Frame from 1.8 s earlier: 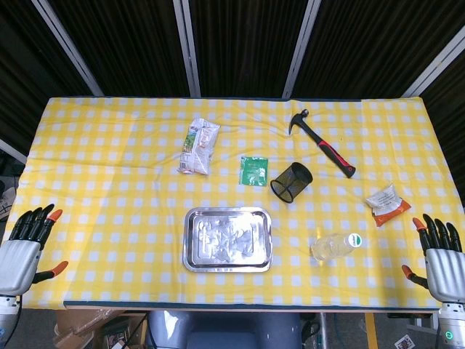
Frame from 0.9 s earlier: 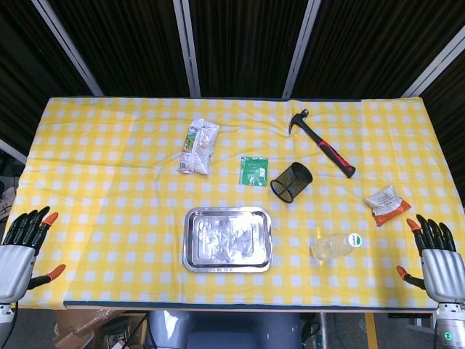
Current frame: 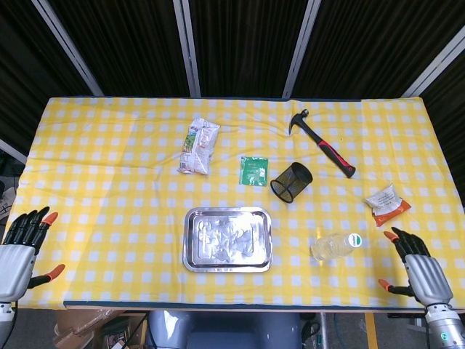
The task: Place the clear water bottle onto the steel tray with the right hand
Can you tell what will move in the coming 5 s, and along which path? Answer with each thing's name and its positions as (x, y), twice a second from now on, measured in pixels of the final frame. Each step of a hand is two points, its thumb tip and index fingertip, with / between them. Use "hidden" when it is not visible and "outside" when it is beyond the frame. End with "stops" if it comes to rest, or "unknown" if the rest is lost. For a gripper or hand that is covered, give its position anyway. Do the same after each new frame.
clear water bottle: (333, 246) (333, 246) (330, 247) (332, 247) (333, 248) (315, 244) (294, 241) (280, 236) (295, 218) (313, 186) (299, 209)
right hand: (379, 281)/(384, 232) (347, 276)/(349, 229) (325, 274)/(329, 229) (320, 261)/(325, 234) (316, 254)/(321, 239) (296, 253)/(301, 236) (277, 251)/(280, 233) (264, 248)/(267, 228) (276, 229)/(281, 210) (292, 198)/(296, 176) (280, 222)/(284, 201)

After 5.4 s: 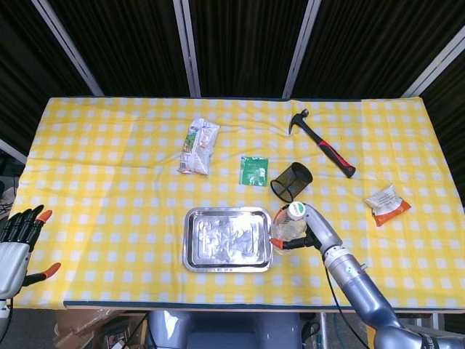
clear water bottle: (288, 228) (301, 217) (311, 202) (299, 221) (259, 243) (255, 243) (317, 227) (313, 232) (240, 252) (302, 229) (314, 238)
right hand: (271, 240)/(275, 220) (281, 230)/(285, 210) (290, 218)/(294, 196) (280, 237)/(283, 216) (242, 258)/(244, 238) (236, 257)/(239, 238) (296, 238)/(301, 221) (294, 244)/(296, 226) (224, 267)/(225, 247) (283, 241)/(286, 224) (295, 248)/(299, 232)

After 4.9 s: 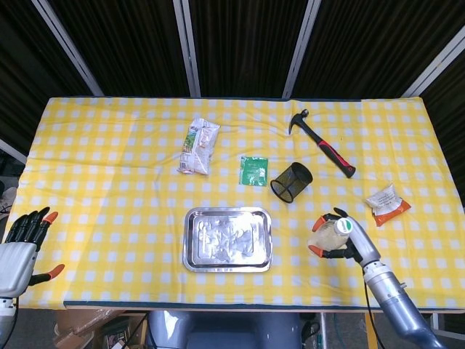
clear water bottle: (329, 236) (256, 244) (251, 235) (247, 242) (243, 240) (240, 247) (244, 250) (250, 252) (250, 256) stops
left hand: (64, 265)/(57, 213) (62, 264)/(55, 212) (62, 264)/(56, 212) (65, 265)/(59, 212) (64, 265)/(58, 212) (65, 265)/(59, 212) (68, 265)/(64, 213) (69, 265)/(66, 213) stops
right hand: (310, 246)/(313, 230) (239, 255)/(242, 237) (235, 244)/(239, 226) (231, 252)/(235, 235) (228, 249)/(232, 232) (226, 258)/(229, 240) (230, 262)/(231, 241) (237, 263)/(235, 242) (238, 269)/(233, 246) (238, 271)/(232, 241) (240, 280)/(235, 237)

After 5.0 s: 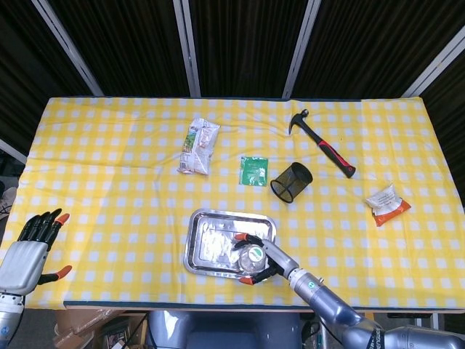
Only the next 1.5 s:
right hand: (240, 280)/(235, 237) (254, 274)/(254, 230) (312, 265)/(310, 219) (387, 260)/(393, 216)

